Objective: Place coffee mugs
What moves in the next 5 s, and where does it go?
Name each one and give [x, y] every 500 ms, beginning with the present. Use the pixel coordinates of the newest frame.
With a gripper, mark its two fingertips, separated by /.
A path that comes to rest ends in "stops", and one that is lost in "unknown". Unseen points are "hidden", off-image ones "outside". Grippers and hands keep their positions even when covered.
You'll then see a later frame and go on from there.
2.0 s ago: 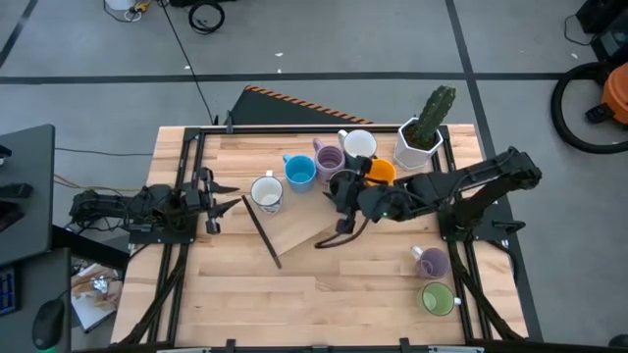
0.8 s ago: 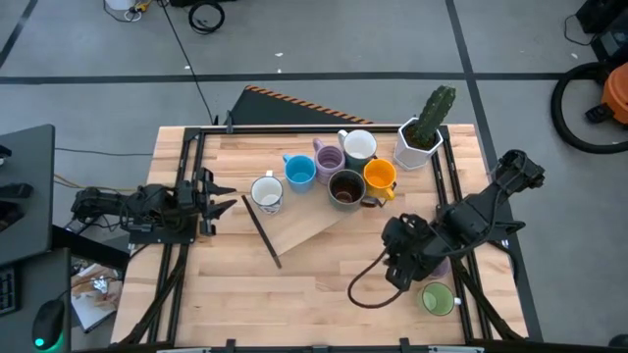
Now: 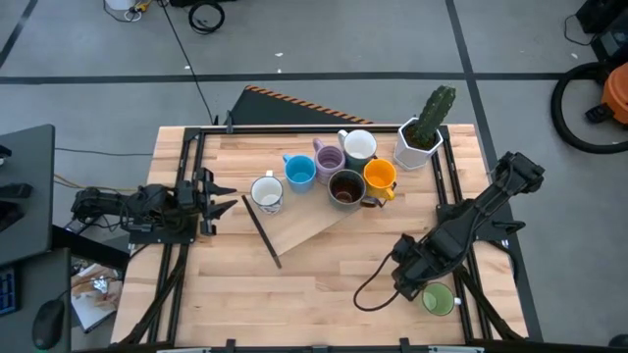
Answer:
robot's right gripper: [416, 283]/[423, 276] [423, 301]/[435, 291] [420, 314]/[431, 303] [423, 310]/[434, 298] [428, 320]/[438, 308] [428, 317]/[432, 310] [420, 319]/[421, 317] [402, 311]/[403, 309] [379, 295]/[381, 293] [367, 289]/[369, 287] [362, 290]/[370, 282]

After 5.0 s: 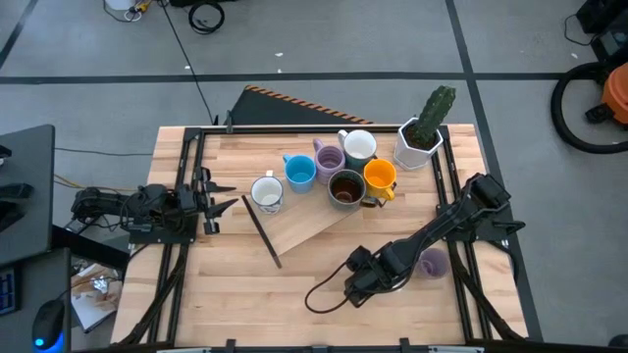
green mug with white handle: hidden hidden [379, 277] [379, 277] [378, 275] [369, 268] [354, 256] [338, 247] [325, 240] [316, 231] [306, 222]
robot's right gripper: [362, 290]/[370, 282] [369, 290]/[380, 277] [396, 297]/[408, 281] [396, 295]/[404, 282] [391, 292]/[397, 282] [386, 291]/[389, 288] [360, 277]/[363, 275] [348, 269]/[351, 266] [334, 263]/[336, 260] [323, 246]/[325, 243] [317, 236]/[319, 232]

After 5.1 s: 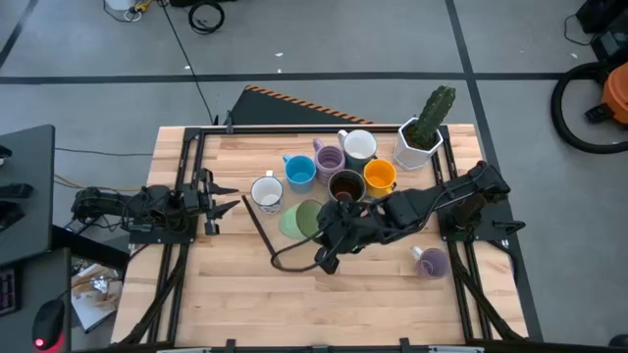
green mug with white handle: [304, 221] [308, 224] [311, 214] [312, 212] [313, 211] [312, 207] stops
robot's right gripper: [314, 240]/[316, 236] [319, 242]/[322, 238] [324, 233]/[327, 229] [327, 231]/[329, 227] [329, 229]/[331, 226] [328, 224]/[332, 220] [326, 226]/[333, 218] [325, 229]/[333, 219] [327, 224]/[335, 214] [333, 241]/[339, 228] [355, 270]/[360, 257]

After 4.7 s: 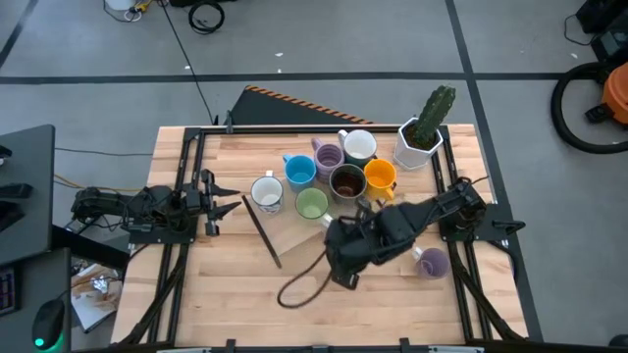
robot's right gripper: [340, 256]/[345, 243] [371, 264]/[377, 254] [401, 257]/[408, 249] [413, 249]/[420, 241] [409, 257]/[415, 250] [404, 280]/[411, 273] [414, 293]/[422, 287] [422, 287]/[435, 283] [416, 275]/[428, 271] [411, 276]/[412, 275] [408, 274]/[408, 272]

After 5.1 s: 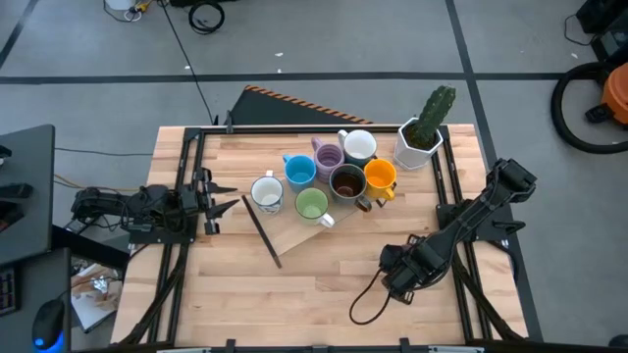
purple mug with white handle: hidden hidden hidden hidden hidden hidden hidden [390, 257] [389, 257] [385, 256] [370, 257]
robot's right gripper: [404, 275]/[404, 273] [388, 275]/[389, 273] [386, 274]/[387, 271] [387, 278]/[390, 271] [390, 271]/[396, 259] [394, 274]/[407, 262] [392, 286]/[407, 278] [389, 279]/[403, 273] [391, 277]/[399, 274] [394, 275]/[398, 273] [383, 273]/[387, 271]

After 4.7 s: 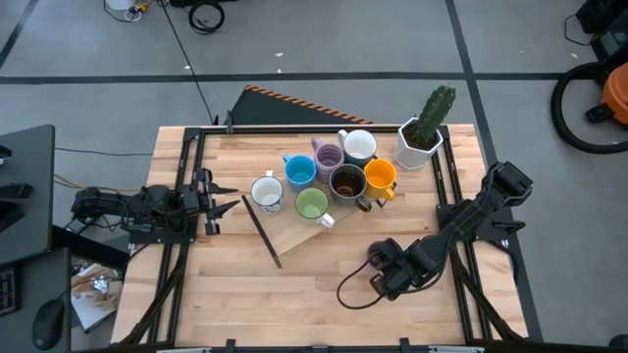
purple mug with white handle: [383, 256] [362, 258] [339, 260] [318, 262] [304, 257] [295, 248] [292, 238] [291, 231] [289, 231] [284, 227] [278, 223]
robot's right gripper: [389, 274]/[393, 271] [375, 271]/[378, 268] [349, 278]/[351, 275] [336, 275]/[338, 270] [319, 273]/[321, 268] [312, 266]/[313, 261] [310, 247]/[312, 242] [308, 244]/[310, 239] [305, 244]/[307, 240] [302, 243]/[305, 238] [299, 242]/[303, 236]

